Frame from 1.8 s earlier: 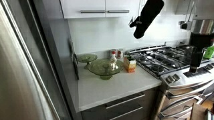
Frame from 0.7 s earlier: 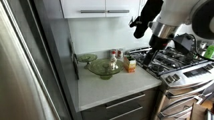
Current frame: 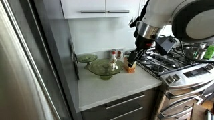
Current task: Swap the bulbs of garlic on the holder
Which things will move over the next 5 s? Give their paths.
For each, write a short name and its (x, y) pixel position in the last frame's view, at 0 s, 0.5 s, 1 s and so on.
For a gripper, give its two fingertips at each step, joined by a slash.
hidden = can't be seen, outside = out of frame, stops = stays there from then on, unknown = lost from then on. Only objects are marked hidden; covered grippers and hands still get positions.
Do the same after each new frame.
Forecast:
gripper: (138, 59)/(130, 66) (131, 56)/(121, 61) (123, 55)/(111, 58) (119, 56)/(108, 59) (120, 57)/(109, 60) (118, 58)/(108, 61) (118, 61)/(108, 63) (117, 62)/(108, 64) (116, 63)/(108, 65) (115, 63)/(109, 65) (115, 62)/(109, 63)

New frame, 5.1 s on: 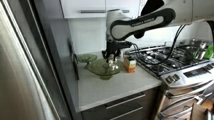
white garlic bulb: (111, 61) (105, 60) (102, 65) (100, 67) stops
gripper: (114, 61)/(108, 62) (108, 59)/(102, 61) (106, 65)/(99, 67) (106, 59)/(97, 62) (107, 54)/(97, 56) (111, 53)/(101, 56) (115, 55)/(107, 56) (117, 56)/(108, 57) (117, 58)/(109, 59) (116, 59)/(110, 60) (116, 58)/(110, 59)

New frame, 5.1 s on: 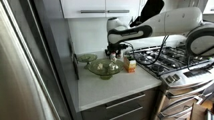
white garlic bulb: (114, 60) (112, 55) (109, 62) (104, 64) (105, 64) (105, 64) (105, 63) (105, 63) (106, 61) (106, 60) (107, 58)
gripper: (116, 58)/(110, 59) (115, 54)/(109, 54) (113, 57)/(108, 58) (115, 57)/(110, 58) (113, 57)/(104, 59) (110, 60)/(102, 62) (108, 60)/(101, 63) (106, 61)/(102, 64) (106, 62)/(103, 64) (105, 57)/(102, 59) (107, 54)/(103, 55)

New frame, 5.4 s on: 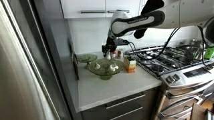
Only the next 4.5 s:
white garlic bulb: (108, 56) (111, 58) (113, 60) (113, 62) stops
gripper: (109, 56)/(105, 56) (112, 57)/(107, 57) (114, 60)/(110, 60) (114, 61)/(110, 62) (114, 62)/(109, 63) (114, 62)/(109, 63) (115, 63)/(110, 63) (117, 61)/(108, 62) (117, 54)/(108, 55) (121, 46)/(112, 48)

